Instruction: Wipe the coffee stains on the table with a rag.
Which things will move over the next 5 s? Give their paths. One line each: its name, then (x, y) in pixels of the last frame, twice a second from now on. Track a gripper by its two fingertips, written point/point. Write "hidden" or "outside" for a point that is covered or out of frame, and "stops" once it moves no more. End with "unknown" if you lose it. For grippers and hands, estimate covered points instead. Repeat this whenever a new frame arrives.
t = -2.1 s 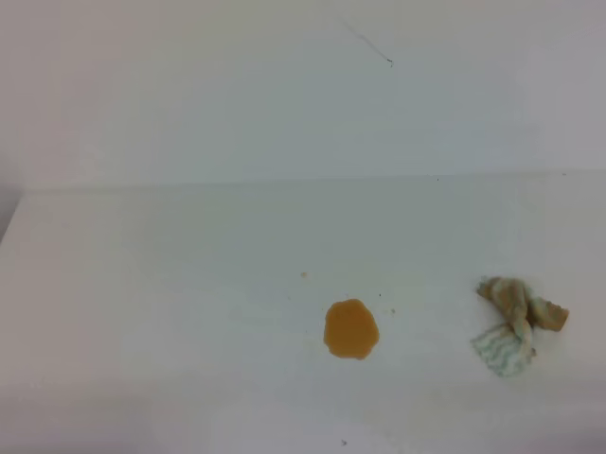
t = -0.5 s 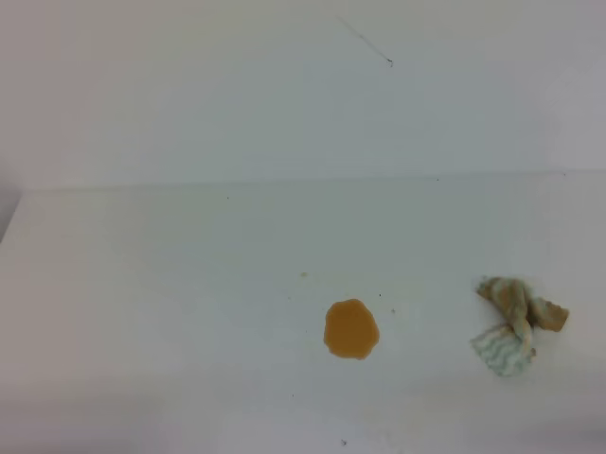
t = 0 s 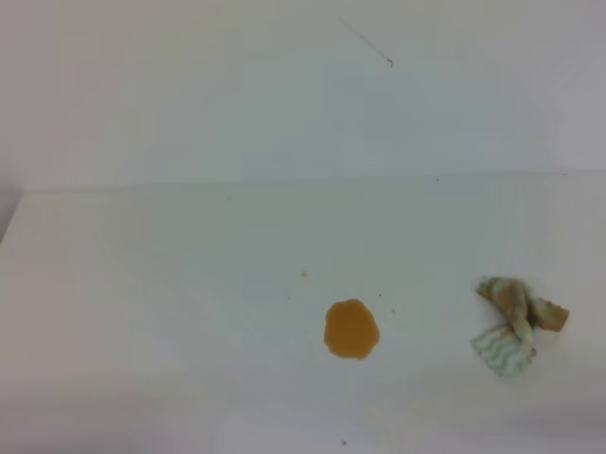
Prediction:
stained green striped rag: (517, 324) (517, 324) (517, 324) (517, 324) (517, 324) (517, 324) (517, 324) (517, 324) (443, 298) (350, 266) (362, 328)
robot's right gripper: outside outside outside outside outside outside (536, 258)/(589, 248) (531, 287)/(558, 282) (469, 269)/(469, 269) (369, 238)/(369, 238) (365, 302)/(365, 302)

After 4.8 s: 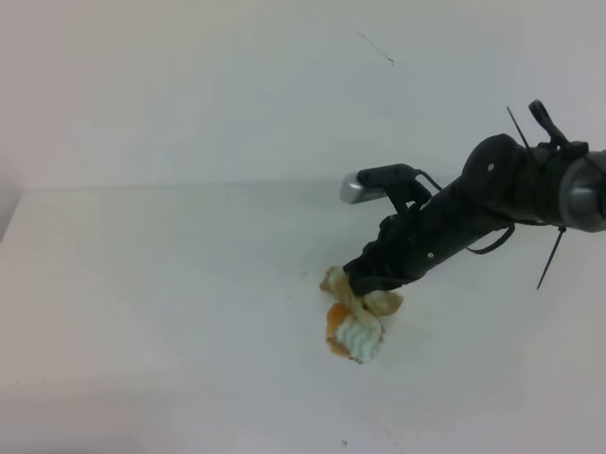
stained green striped rag: (359, 314) (365, 350) (362, 343) (369, 344) (338, 316) (417, 225) (501, 279) (531, 307) (526, 315) stops
robot's right gripper: (364, 275)/(365, 275) (354, 331)/(354, 331) (356, 316)/(356, 316) (375, 306)/(375, 306) (333, 287)/(333, 287) (450, 165)/(450, 164) (553, 215)/(553, 215) (546, 271)/(565, 266) (530, 221)/(562, 213) outside outside

